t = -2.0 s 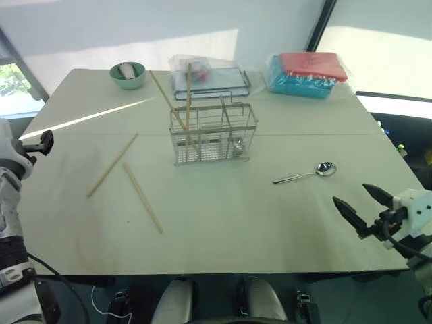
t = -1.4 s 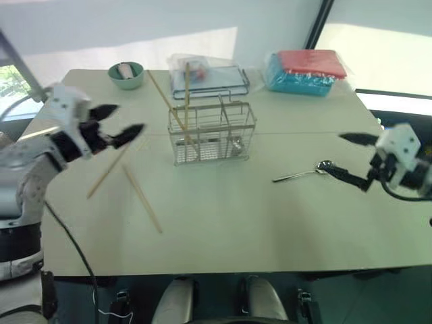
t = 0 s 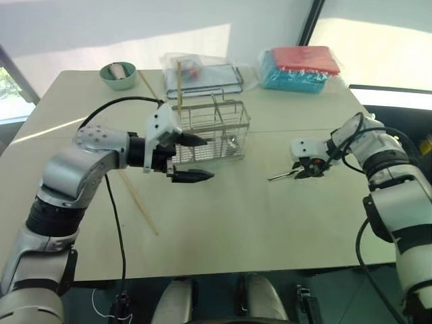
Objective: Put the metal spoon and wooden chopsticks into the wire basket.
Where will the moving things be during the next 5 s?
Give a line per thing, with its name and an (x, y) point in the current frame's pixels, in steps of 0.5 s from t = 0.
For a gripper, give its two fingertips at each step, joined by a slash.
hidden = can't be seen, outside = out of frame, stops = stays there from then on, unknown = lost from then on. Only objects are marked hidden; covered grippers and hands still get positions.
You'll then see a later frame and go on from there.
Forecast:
metal spoon: (302, 171) (299, 168) (293, 99) (265, 97) (242, 117) (232, 125) (232, 125) (232, 125) (235, 124) (236, 124) (240, 124)
wooden chopstick: hidden hidden (107, 167) (107, 167) (107, 167) (107, 167) (107, 167) (107, 167) (110, 165) (113, 166) (100, 111)
left gripper: (208, 142)/(215, 176) (207, 141)/(215, 173) (198, 124)/(209, 155) (193, 117)/(205, 148) (187, 112)/(200, 142) (168, 113)/(184, 138) (136, 128)/(157, 141) (105, 142)/(130, 145) (107, 150)/(131, 151) (119, 151)/(124, 151) (102, 95)/(107, 96)
right gripper: (294, 178)/(293, 166) (290, 169)/(290, 166) (286, 100)/(287, 96) (257, 82)/(268, 72) (232, 81)/(255, 64) (241, 85)/(267, 63) (256, 129)/(275, 100) (271, 172)/(283, 137) (276, 167)/(291, 133) (277, 164)/(293, 131) (279, 167)/(296, 136)

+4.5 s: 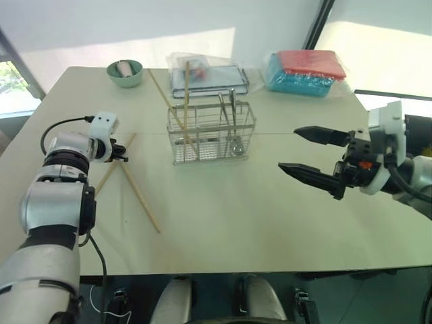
wooden chopstick: (113, 166) (100, 111) (138, 28) (194, 59) (197, 102) (198, 111) (198, 111) (203, 111) stops
wooden chopstick: (140, 197) (143, 196) (143, 196) (143, 196) (143, 196) (143, 196) (143, 196) (144, 194) (131, 161) (121, 100) (166, 38)
left gripper: (119, 151)/(124, 151) (102, 95)/(107, 96) (130, 0)/(134, 0) (194, 49)/(198, 49) (182, 60)/(206, 63) (149, 95)/(177, 95) (119, 155)/(144, 151) (124, 171)/(137, 168) (110, 132)/(116, 131) (97, 65)/(102, 65) (153, 3)/(158, 4)
right gripper: (277, 164)/(293, 131) (279, 167)/(296, 136) (280, 166)/(297, 136) (279, 169)/(298, 140) (282, 157)/(302, 130) (274, 156)/(294, 128) (265, 161)/(284, 133) (264, 170)/(281, 141) (267, 175)/(283, 145) (271, 177)/(285, 146) (272, 176)/(287, 145)

